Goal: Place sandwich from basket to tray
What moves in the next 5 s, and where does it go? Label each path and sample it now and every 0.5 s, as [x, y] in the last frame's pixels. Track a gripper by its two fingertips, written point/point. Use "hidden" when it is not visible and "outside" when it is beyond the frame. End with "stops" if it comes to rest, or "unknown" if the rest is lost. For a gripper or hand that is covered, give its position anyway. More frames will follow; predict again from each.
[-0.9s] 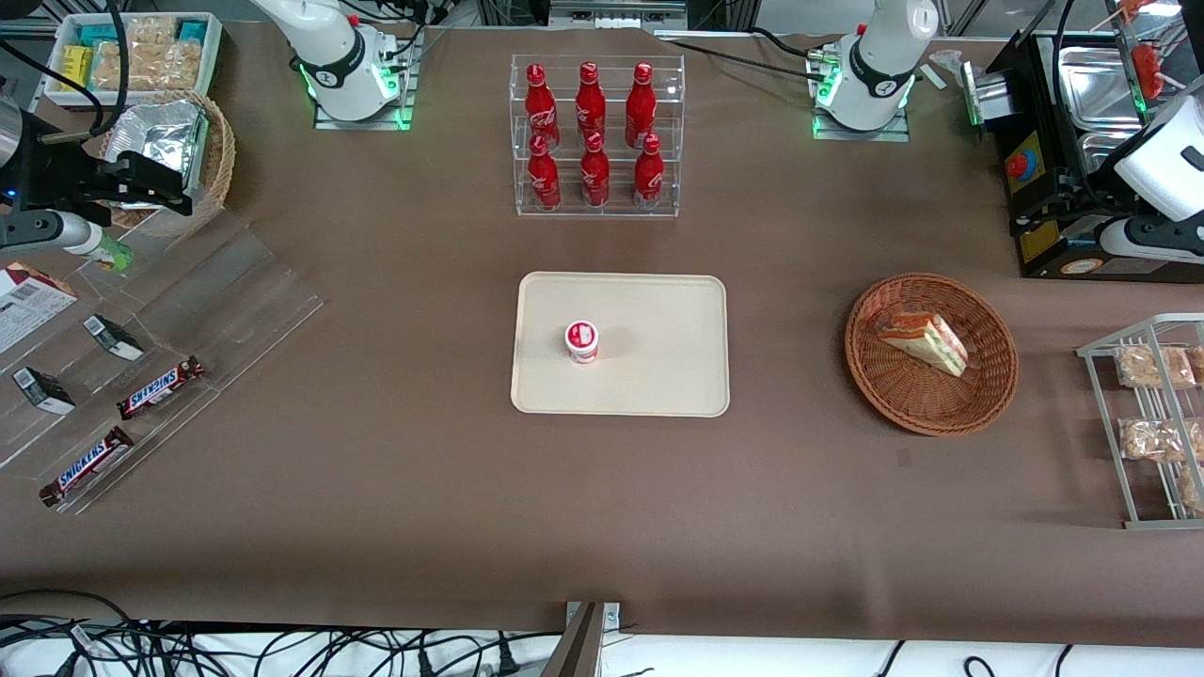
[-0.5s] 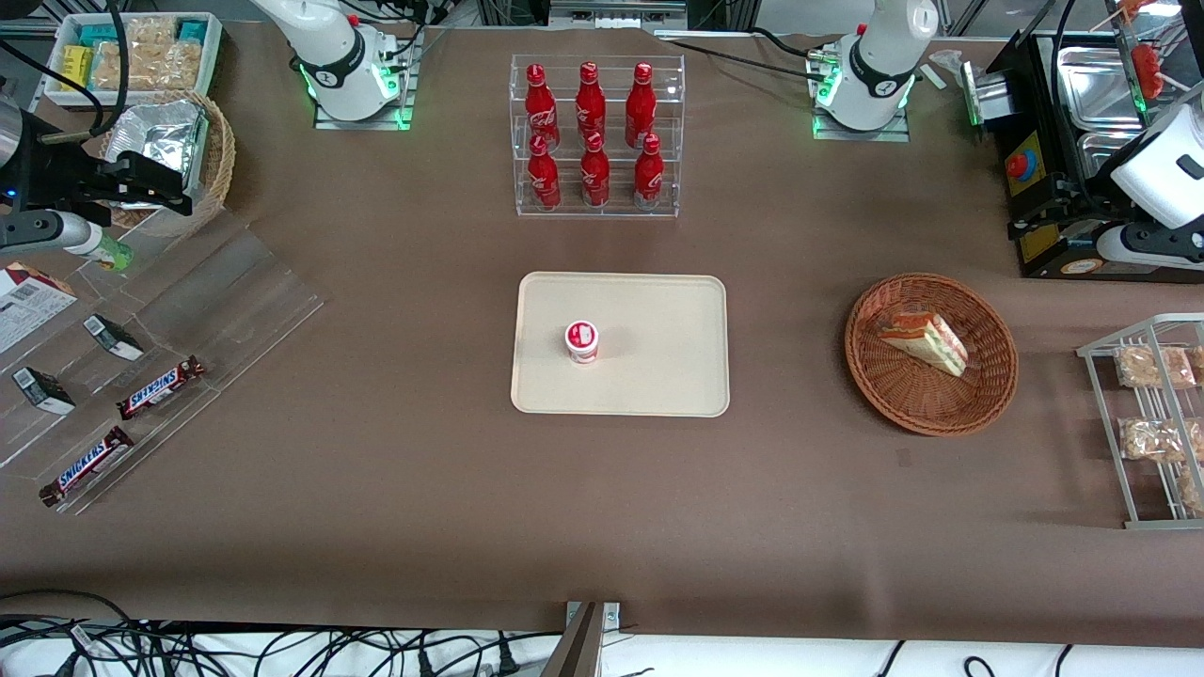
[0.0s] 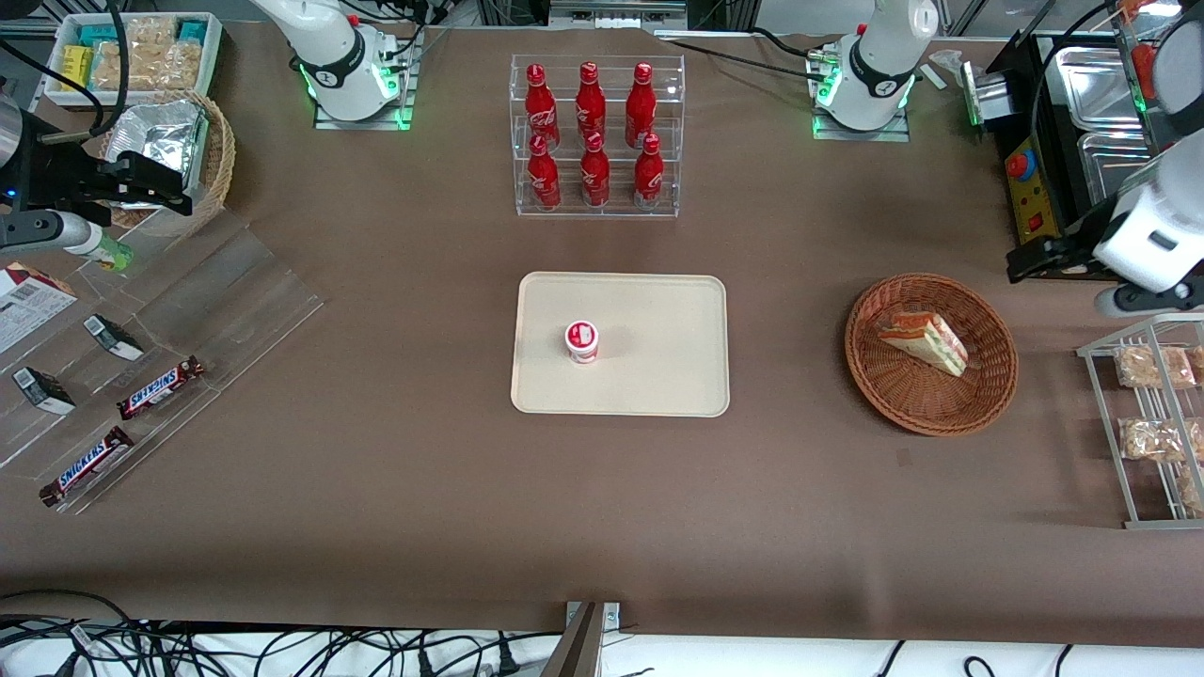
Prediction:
wrapped triangular sandwich: [926, 342] [926, 342] [926, 342] [926, 342] [926, 342] [928, 349] [950, 343] [925, 326] [860, 315] [760, 322] [703, 336]
gripper: [1013, 274]/[1085, 266] [984, 314]/[1034, 285] [942, 337]/[975, 300] [922, 351]/[950, 315] [912, 357]/[936, 323] [918, 350]/[928, 337] [942, 338]/[951, 332] [951, 318]/[964, 315] [856, 289]/[869, 292] [754, 297]/[766, 301] [690, 324]/[701, 326]

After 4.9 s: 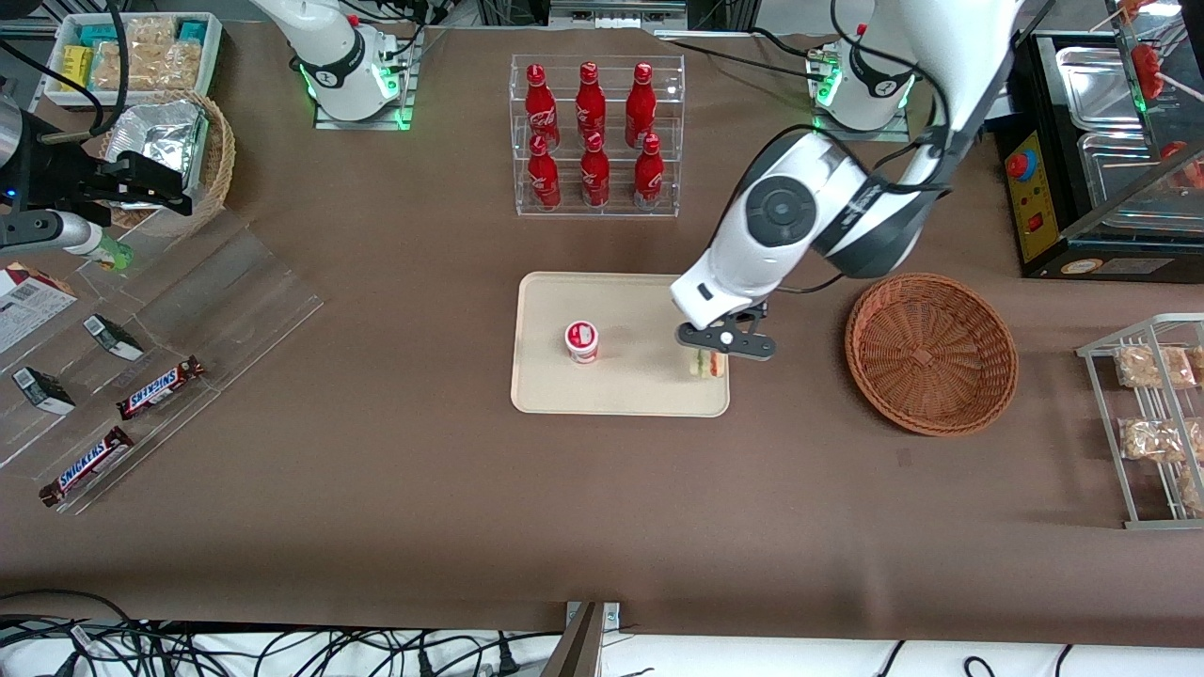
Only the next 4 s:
gripper: [701, 319]/[712, 320] [683, 327]/[693, 329] [678, 326]/[688, 328] [672, 325]/[694, 328] [666, 328]/[717, 332] [718, 340]/[777, 332] [786, 330]/[850, 312] [857, 299]/[926, 282] [977, 271]/[1052, 266]

